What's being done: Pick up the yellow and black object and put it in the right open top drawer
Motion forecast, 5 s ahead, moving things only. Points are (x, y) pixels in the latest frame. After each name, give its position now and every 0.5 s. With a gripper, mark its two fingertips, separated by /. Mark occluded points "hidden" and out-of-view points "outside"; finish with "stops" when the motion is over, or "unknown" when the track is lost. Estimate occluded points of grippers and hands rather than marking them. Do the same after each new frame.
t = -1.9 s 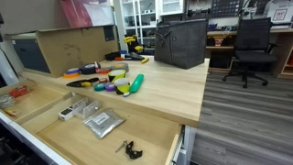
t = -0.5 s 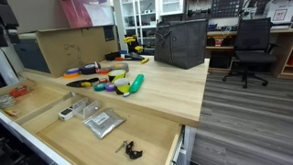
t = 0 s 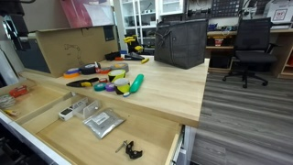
gripper: (28, 49)/(21, 50) (44, 47)/(41, 47) (58, 52)/(58, 51) (68, 56)/(68, 56) (70, 61)/(70, 60) (71, 61)/(70, 60) (77, 72)/(79, 69) (81, 84)/(85, 79) (83, 88)/(89, 81) (82, 91)/(89, 84) (84, 91)/(90, 85)

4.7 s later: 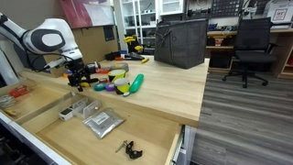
yellow and black spring clamp: (83, 83) (77, 85) (72, 86) (65, 88) (55, 91) (51, 104) (51, 120) (53, 129) (57, 128) (59, 126) (60, 128)
gripper: (82, 91)/(90, 83) (84, 91)/(89, 86) (83, 91)/(85, 89) (81, 90)/(82, 88) (73, 93)/(74, 91) (69, 108)/(71, 106) (64, 128)/(67, 125) (62, 142)/(65, 139) (64, 137)/(68, 134) (66, 135)/(70, 132) (68, 135)/(74, 131)

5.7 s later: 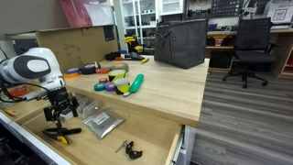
gripper: (61, 127)/(76, 117) (55, 118)/(64, 111) (53, 104)/(57, 102) (54, 87)/(56, 87) (57, 79)/(61, 75) (60, 76)/(65, 70) (66, 77)/(72, 71) (72, 77)/(78, 71) (59, 68)/(63, 65) (29, 57)/(30, 59) (11, 40)/(10, 45)

